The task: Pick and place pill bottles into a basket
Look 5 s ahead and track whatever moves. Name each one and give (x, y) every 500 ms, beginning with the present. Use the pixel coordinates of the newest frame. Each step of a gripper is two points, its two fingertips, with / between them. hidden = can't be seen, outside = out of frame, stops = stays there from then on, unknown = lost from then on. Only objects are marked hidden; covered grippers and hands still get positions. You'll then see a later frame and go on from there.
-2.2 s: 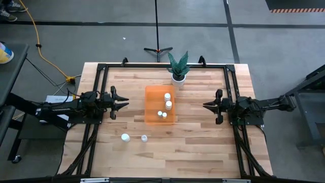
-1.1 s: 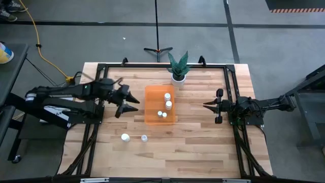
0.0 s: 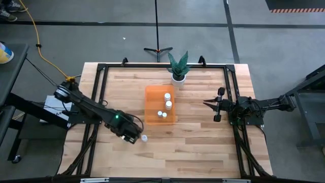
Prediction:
large white pill bottle: (125, 138) hidden hidden hidden hidden hidden (151, 109) (157, 95) (162, 83) (162, 89) (162, 94)
robot's left gripper: (120, 133)/(128, 138) (122, 134)/(128, 140) (122, 135)/(128, 141) (122, 135)/(127, 142) (122, 137)/(126, 144) (123, 136)/(126, 143) (135, 117)/(137, 125) (150, 93)/(153, 99) (148, 90)/(151, 96) (147, 92)/(149, 97) (150, 99)/(152, 105)

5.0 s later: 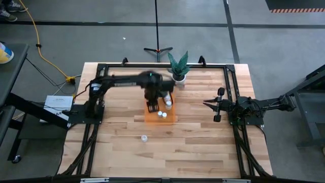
small white pill bottle: (144, 138) (144, 138) hidden hidden hidden hidden hidden hidden hidden hidden (153, 100)
robot's left gripper: (150, 99)/(152, 105) (153, 130)/(153, 136) (145, 132)/(146, 144) (143, 133)/(144, 144) (145, 135)/(145, 143) (145, 135)/(145, 142) (154, 109)/(153, 116) (153, 96)/(153, 102) (154, 98)/(154, 103) (154, 97)/(154, 103) (150, 92)/(151, 101)

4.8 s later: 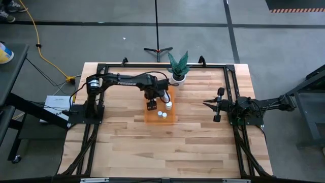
robot's left gripper: (151, 96)/(152, 105) (160, 89)/(161, 97) (146, 105)/(145, 110) (127, 108)/(127, 109) (127, 112)/(127, 113) (128, 103)/(128, 104) (130, 104)/(130, 105) (130, 106)/(130, 107) (130, 104)/(130, 106) stops

